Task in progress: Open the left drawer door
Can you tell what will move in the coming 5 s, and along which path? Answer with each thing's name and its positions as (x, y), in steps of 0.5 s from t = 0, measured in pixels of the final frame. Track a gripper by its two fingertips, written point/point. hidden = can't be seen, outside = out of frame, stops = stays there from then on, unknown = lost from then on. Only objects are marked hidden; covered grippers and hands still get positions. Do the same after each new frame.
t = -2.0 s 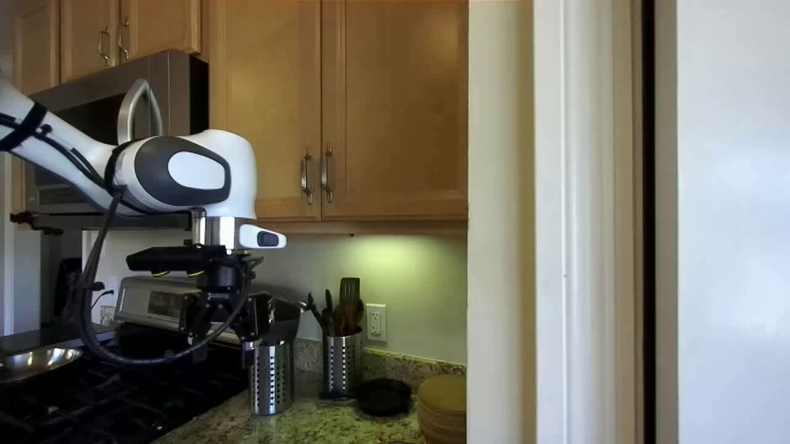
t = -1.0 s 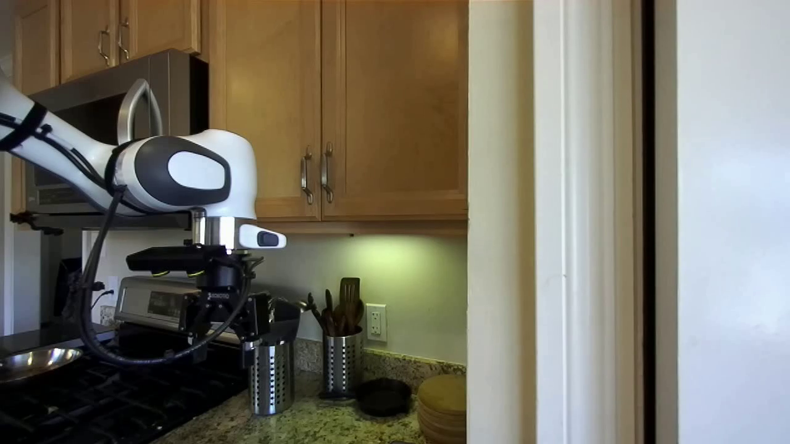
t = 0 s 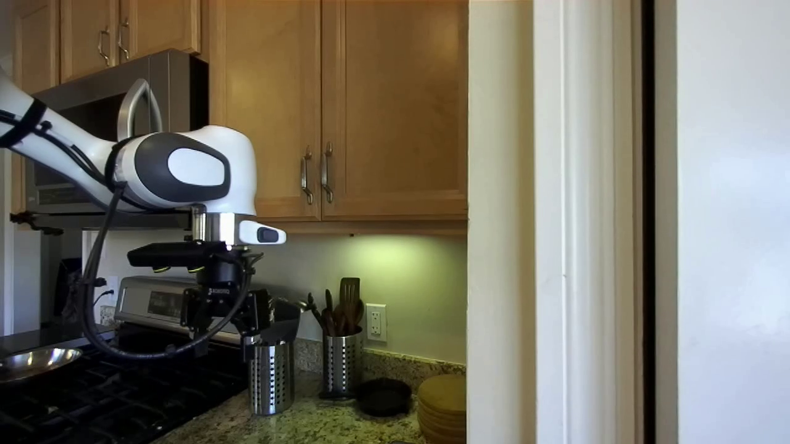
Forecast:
gripper: (246, 361)/(203, 357) (251, 310)/(215, 307) (247, 271)/(217, 265) (262, 250)/(234, 246) (263, 246)/(236, 242) (282, 203)/(255, 201) (296, 176)/(269, 174) (311, 182)/(288, 180) (313, 178)/(301, 177) (310, 175)/(304, 176) (301, 174)/(296, 174)

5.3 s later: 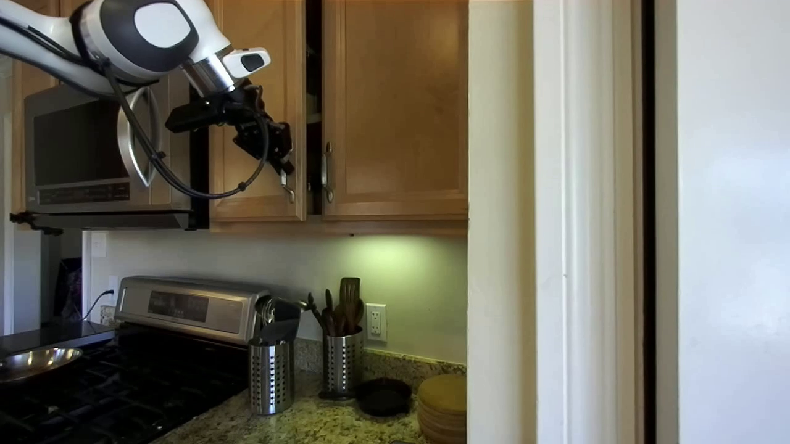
gripper: (290, 172)/(285, 173) (288, 172)/(283, 173) (294, 173)/(288, 173) (296, 173)/(291, 173) (297, 173)/(291, 174) (298, 173)/(292, 174) (298, 214)/(277, 215) (232, 191)/(199, 197) (209, 144)/(180, 153) (231, 151)/(205, 159) (275, 171)/(249, 175)

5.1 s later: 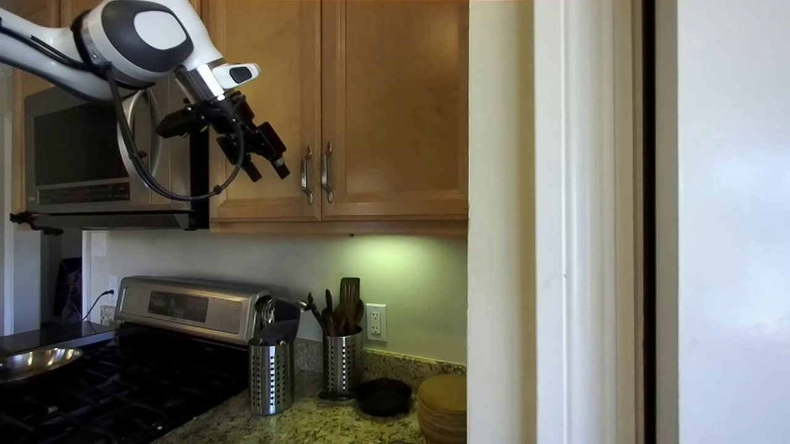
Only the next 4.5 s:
wooden cabinet door with metal handle: (264, 110) (264, 110) (264, 110) (255, 110) (226, 110) (197, 110) (183, 110) (178, 110) stops
gripper: (285, 176)/(259, 179) (312, 179)/(287, 182) (316, 180)/(302, 181) (308, 179)/(303, 180) (281, 175)/(275, 176) (191, 165)/(185, 167) (141, 151)/(127, 157) (168, 146)/(131, 158) (202, 170)/(159, 180) (227, 216)/(187, 222)

